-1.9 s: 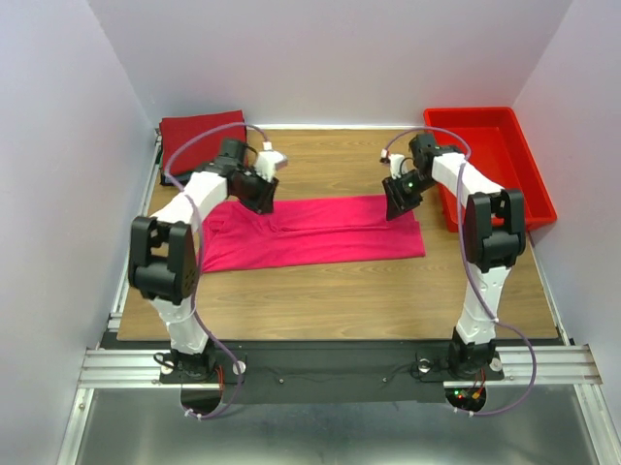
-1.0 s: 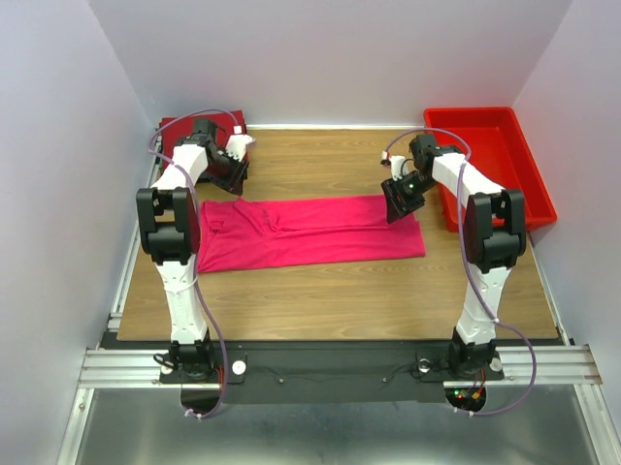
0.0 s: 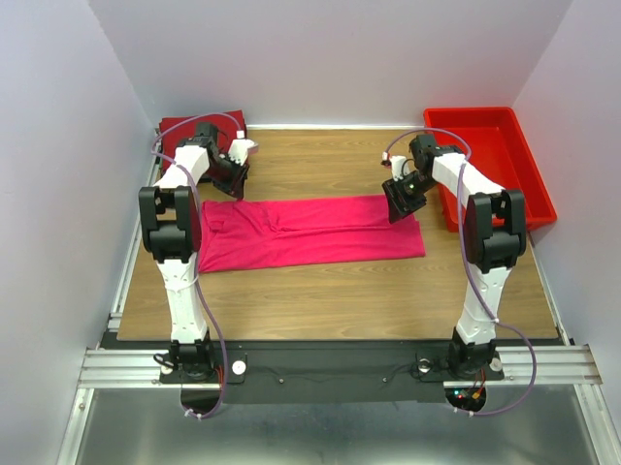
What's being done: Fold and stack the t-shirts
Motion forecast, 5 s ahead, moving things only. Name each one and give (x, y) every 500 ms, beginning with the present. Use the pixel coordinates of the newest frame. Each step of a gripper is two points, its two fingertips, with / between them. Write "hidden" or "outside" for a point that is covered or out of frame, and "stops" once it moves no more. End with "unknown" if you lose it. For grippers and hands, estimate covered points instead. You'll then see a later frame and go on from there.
pink t-shirt: (309, 232) (309, 232) (309, 232) (309, 232) (309, 232) (309, 232) (309, 232) (309, 233) (328, 245) (353, 229) (346, 224)
robot's left gripper: (239, 195)/(243, 197) (242, 201)/(242, 201) (238, 209)/(238, 209) (230, 254)/(230, 254) (229, 236)/(230, 245) (262, 232)/(263, 234) (266, 245)/(268, 250) (248, 236)/(250, 237) (244, 245)/(244, 245) (289, 178)/(289, 179) (282, 156)/(284, 157)
robot's right gripper: (391, 222)/(401, 218) (391, 222)/(401, 218) (391, 223)/(401, 219) (394, 230)/(404, 226) (395, 230)/(405, 226) (395, 231)/(405, 226) (395, 229)/(404, 225) (389, 223)/(395, 219) (410, 273)/(414, 270) (405, 251)/(410, 246) (397, 271)/(401, 267)

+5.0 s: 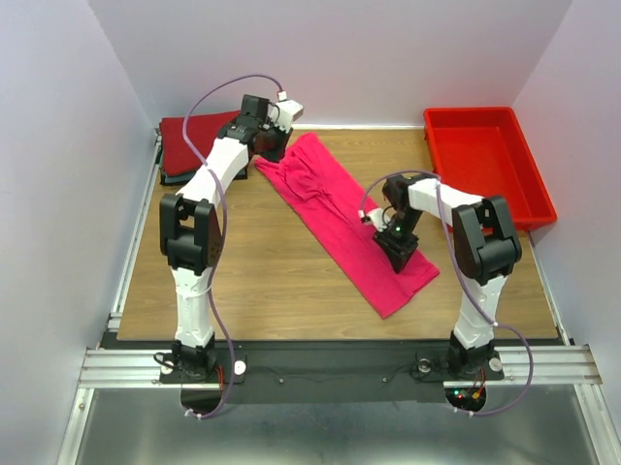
pink t-shirt: (346, 224) (346, 231) (326, 211) (315, 208) (312, 208) (312, 209) (313, 217) stops
robot's left gripper: (284, 156)/(285, 157) (305, 208)/(307, 208) (287, 172)/(288, 173) (280, 159)/(282, 160) (257, 184)/(262, 187) (272, 231)/(275, 234) (259, 222)/(266, 229) (270, 262)/(271, 282) (304, 316)/(299, 332) (300, 311)/(297, 325) (298, 307)/(295, 322)
robot's right gripper: (395, 272)/(399, 269) (369, 285)/(372, 281) (377, 261)/(383, 256) (365, 275)/(368, 271) (354, 310)/(357, 307) (340, 273)/(343, 269) (339, 288)/(342, 284) (353, 293)/(356, 275) (361, 316)/(358, 298) (362, 312)/(358, 293) (355, 310)/(352, 295)

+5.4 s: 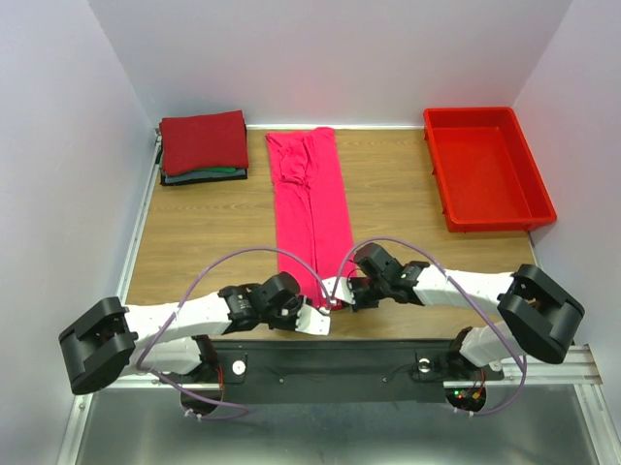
pink t-shirt: (313, 220) (313, 219) (313, 218) (311, 211) (310, 201) (310, 192) stops
robot's left gripper: (297, 309)/(295, 317) (295, 307)/(295, 307) (295, 308)/(295, 308) (295, 277)/(295, 277) (290, 226)/(290, 226) (288, 194)/(288, 194) (287, 192)/(287, 192) (282, 182)/(283, 191) (283, 213)/(285, 222) (293, 234)/(294, 245) (293, 244)/(293, 251)
robot's right gripper: (349, 300)/(349, 300) (349, 299)/(349, 299) (349, 296)/(349, 296) (342, 272)/(342, 272) (344, 220)/(344, 220) (339, 193)/(339, 193) (336, 189)/(336, 189) (341, 196)/(343, 181) (348, 223)/(348, 215) (347, 243)/(346, 235) (347, 242)/(347, 238)

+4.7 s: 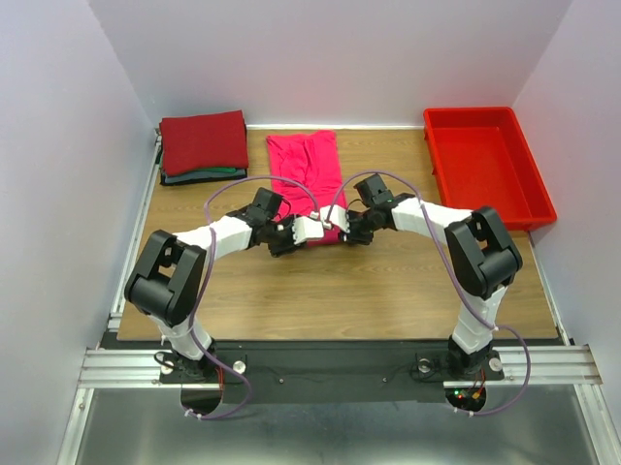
pink t-shirt: (310, 191) (310, 191) (311, 200) (314, 230) (321, 263) (320, 257) (319, 243) (320, 240) (320, 240) (320, 240) (323, 230)
robot's left gripper: (293, 239)/(294, 250) (293, 248)/(293, 248) (292, 251)/(292, 251) (294, 284)/(294, 284) (294, 298)/(294, 298) (287, 237)/(287, 237) (288, 221)/(288, 221) (288, 206)/(289, 210) (284, 195)/(286, 197) (297, 219)/(299, 219) (294, 215)/(296, 215)
robot's right gripper: (347, 243)/(346, 235) (347, 240)/(347, 240) (353, 244)/(353, 244) (355, 268)/(355, 268) (359, 287)/(359, 287) (352, 227)/(352, 227) (346, 214)/(346, 214) (347, 210)/(348, 201) (347, 188)/(349, 186) (336, 213)/(337, 213) (345, 201)/(348, 202)

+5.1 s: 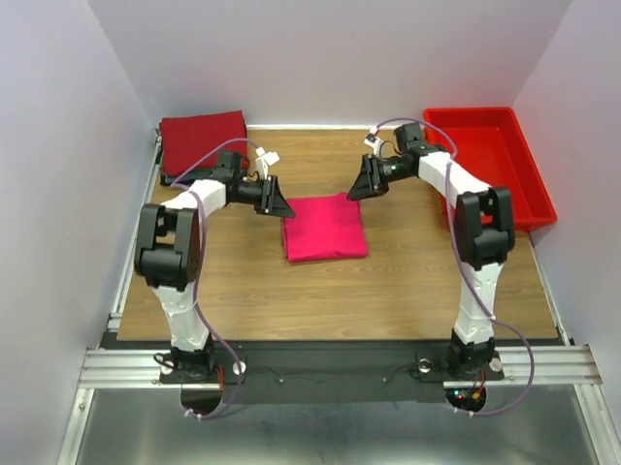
pink t-shirt: (324, 228) (322, 226) (325, 218) (325, 218) (329, 218) (333, 219) (336, 217) (338, 216) (337, 217) (335, 220) (332, 222)
robot's left gripper: (294, 215)/(296, 216) (299, 230)/(301, 229) (309, 226)/(311, 226) (308, 246)/(310, 245) (299, 232)/(301, 232) (281, 202)/(283, 202) (250, 214)/(263, 210) (208, 185)/(231, 183) (194, 185)/(219, 181) (253, 228)/(270, 216) (283, 230)/(298, 213)
robot's right gripper: (346, 199)/(349, 200) (341, 225)/(344, 227) (337, 221)/(340, 223) (340, 244)/(343, 246) (347, 226)/(350, 229) (319, 221)/(322, 223) (315, 218)/(324, 216) (297, 251)/(304, 239) (307, 246)/(307, 245) (302, 246)/(302, 246) (298, 233)/(298, 233)

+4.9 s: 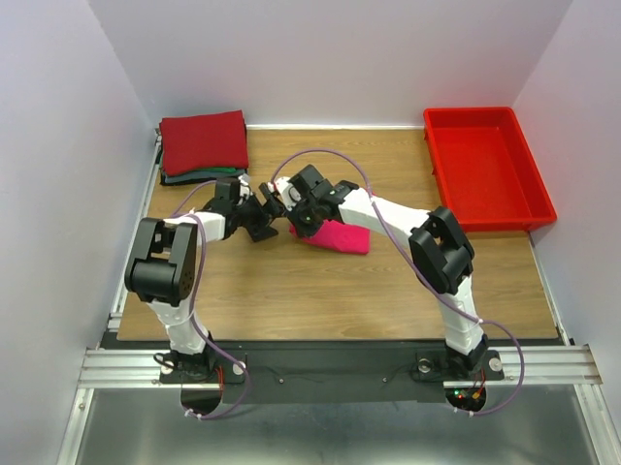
pink t-shirt: (332, 222) (331, 222) (330, 223) (307, 197) (279, 164) (251, 131) (245, 128) (227, 130) (212, 133) (206, 134) (204, 138)
robot's left gripper: (278, 230)/(293, 214) (297, 222)/(309, 206) (305, 215)/(313, 204) (302, 188)/(302, 188) (256, 139)/(256, 139) (248, 110)/(248, 110) (241, 101)/(241, 101) (212, 109)/(212, 109) (187, 124)/(187, 124) (180, 126)/(180, 126) (155, 127)/(172, 129)
robot's right gripper: (298, 235)/(298, 235) (297, 231)/(297, 231) (296, 231)/(296, 231) (294, 227)/(311, 213) (336, 196)/(359, 184) (335, 202)/(358, 190) (335, 202)/(357, 190) (334, 202)/(356, 190) (334, 204)/(357, 192) stops

